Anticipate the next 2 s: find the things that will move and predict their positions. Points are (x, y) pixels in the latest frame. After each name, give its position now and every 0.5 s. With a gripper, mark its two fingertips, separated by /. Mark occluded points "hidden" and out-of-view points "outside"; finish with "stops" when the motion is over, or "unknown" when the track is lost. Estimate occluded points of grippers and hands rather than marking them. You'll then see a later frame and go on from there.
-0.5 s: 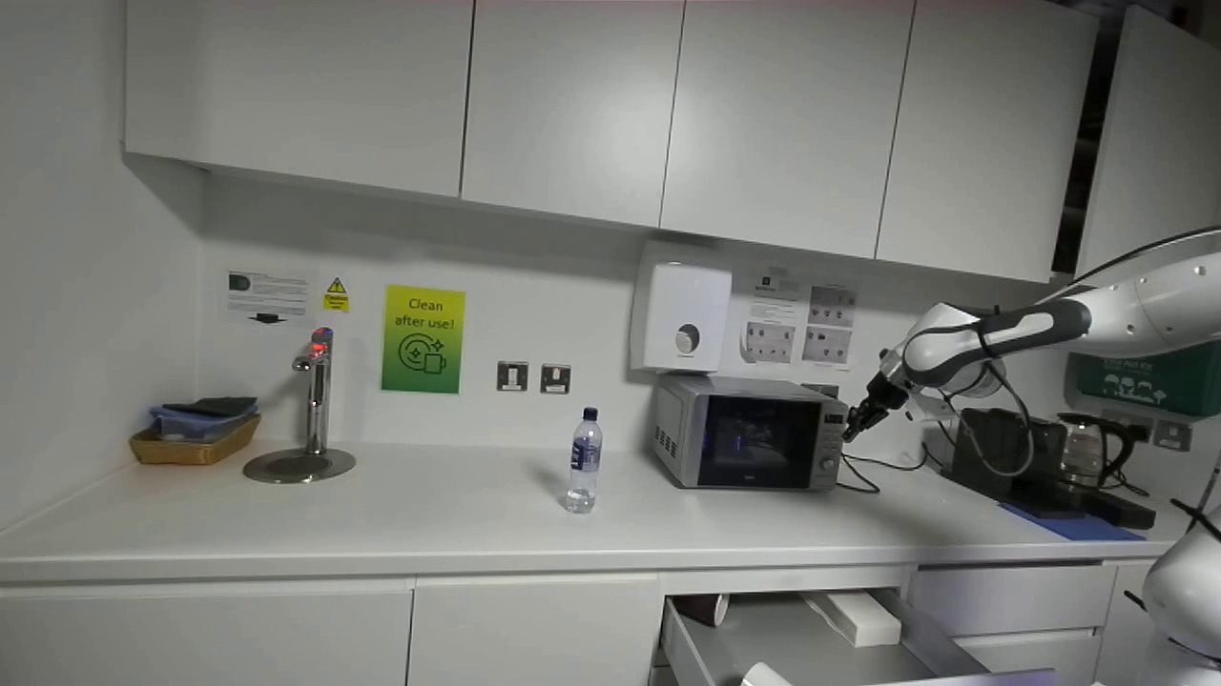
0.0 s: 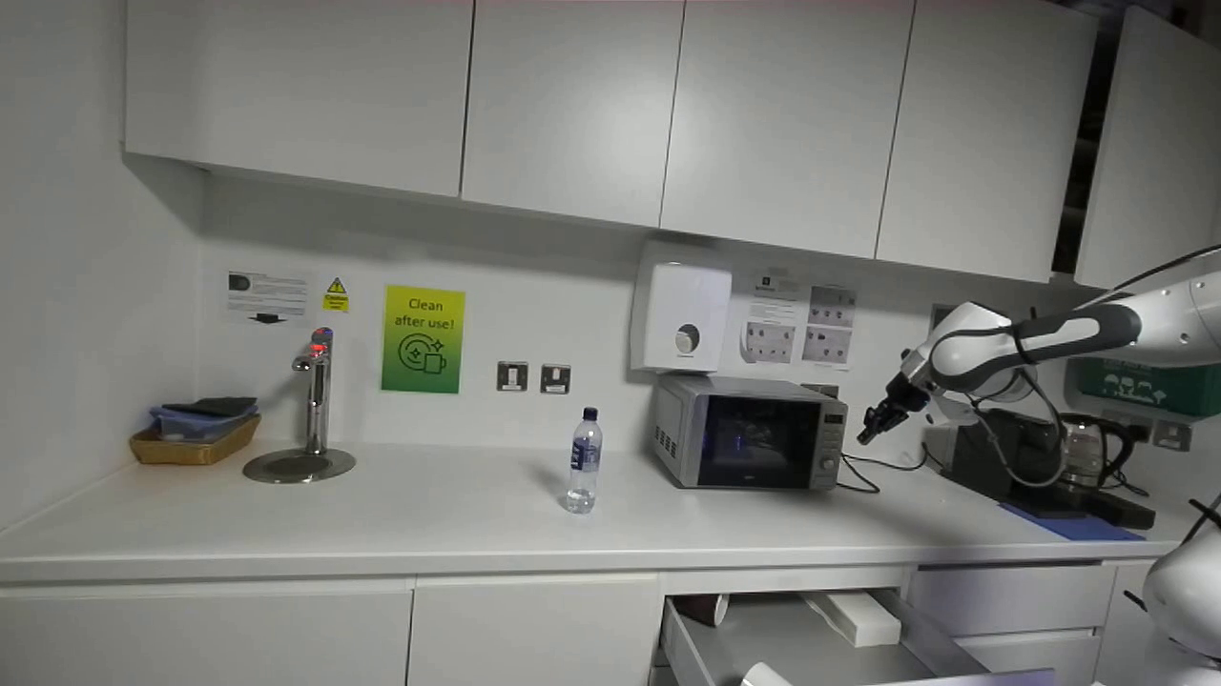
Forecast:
gripper: (860, 441)/(860, 441) (873, 442)/(873, 442) (887, 441)/(875, 441) (898, 437)/(874, 437) (899, 437)/(874, 437)

